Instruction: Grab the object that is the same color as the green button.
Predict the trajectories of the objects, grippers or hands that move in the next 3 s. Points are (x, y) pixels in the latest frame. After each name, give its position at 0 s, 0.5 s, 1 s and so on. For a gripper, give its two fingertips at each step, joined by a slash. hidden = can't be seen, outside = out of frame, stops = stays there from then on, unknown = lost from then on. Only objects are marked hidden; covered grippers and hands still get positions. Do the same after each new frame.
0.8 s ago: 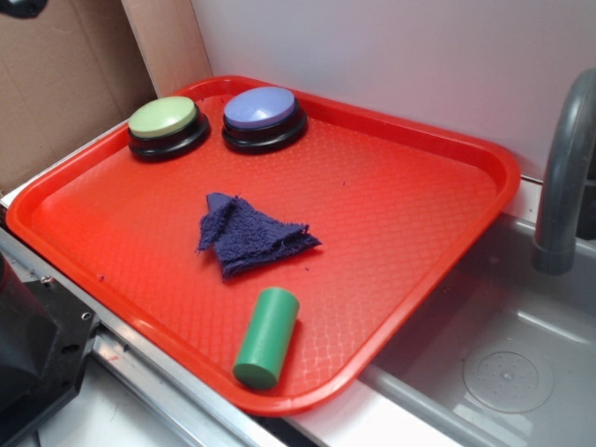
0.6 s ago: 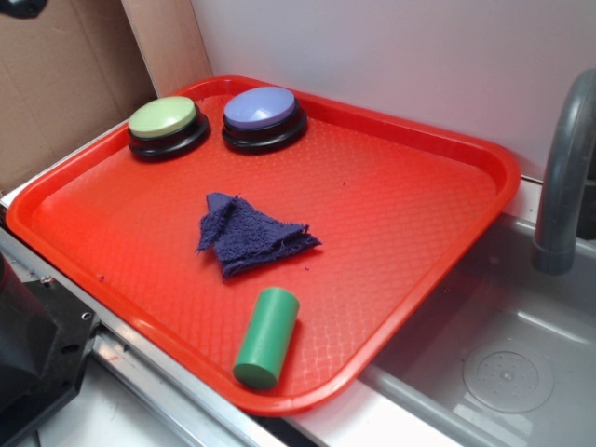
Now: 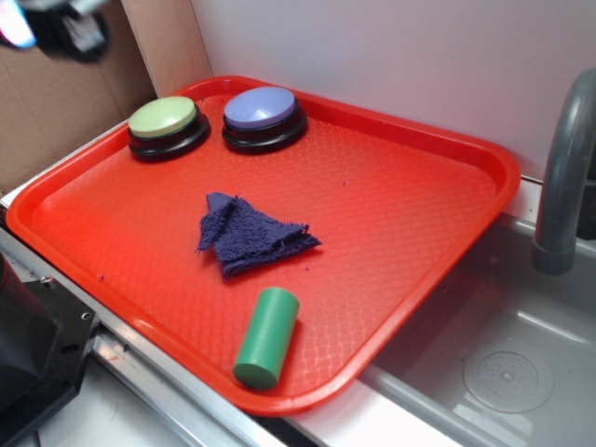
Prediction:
green cylinder: (266, 338) (266, 338) (266, 338) (266, 338) (262, 336) (235, 270) (210, 204)
robot's right gripper: (41, 56)/(96, 64) (133, 177)/(211, 176) (180, 274)/(270, 271) (220, 333)/(308, 340) (239, 346)/(315, 353) (230, 296)/(291, 303) (183, 163)/(236, 173)

